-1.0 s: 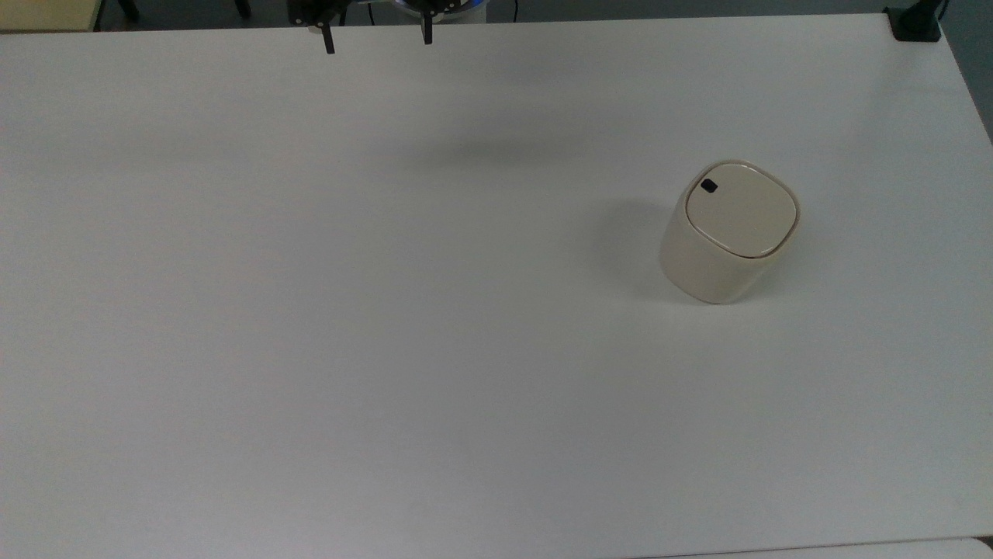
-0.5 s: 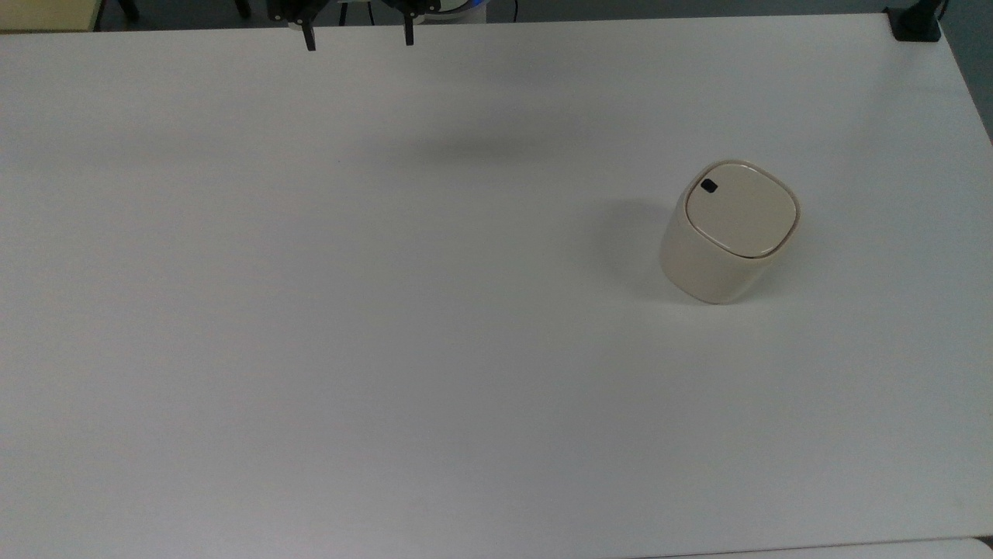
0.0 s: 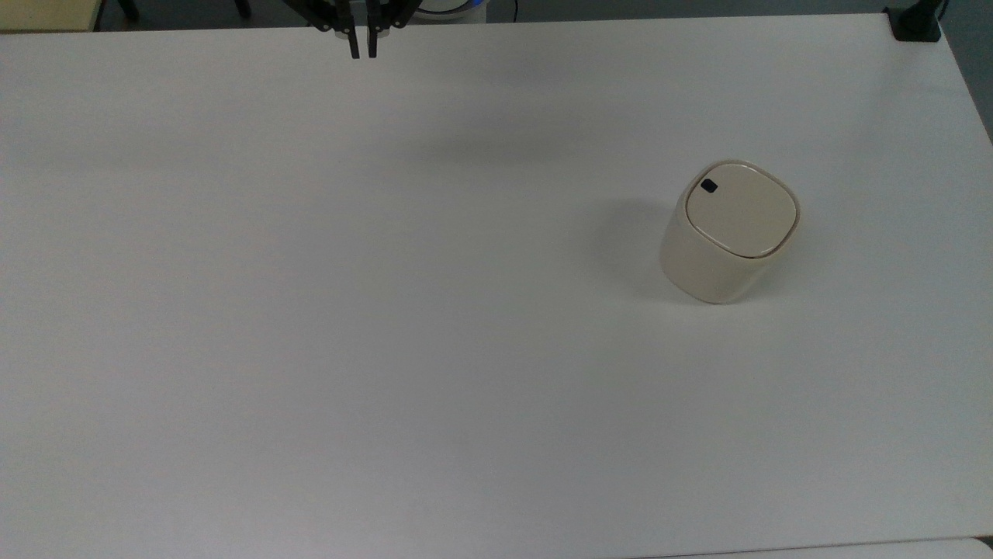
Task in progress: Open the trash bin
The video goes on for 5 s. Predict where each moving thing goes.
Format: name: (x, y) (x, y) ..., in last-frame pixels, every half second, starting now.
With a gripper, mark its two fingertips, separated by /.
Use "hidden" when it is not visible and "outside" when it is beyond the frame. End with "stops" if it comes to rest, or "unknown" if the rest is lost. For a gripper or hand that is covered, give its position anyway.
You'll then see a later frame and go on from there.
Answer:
gripper: (356, 53)/(374, 52) (460, 102)/(461, 102) (667, 170)/(667, 169) (713, 179)/(713, 179) (717, 190)/(717, 189) (720, 191)/(720, 191) (720, 192)/(721, 191) (693, 159)/(694, 159) (515, 109)/(516, 109) (437, 73)/(444, 73) (372, 56)/(444, 54)

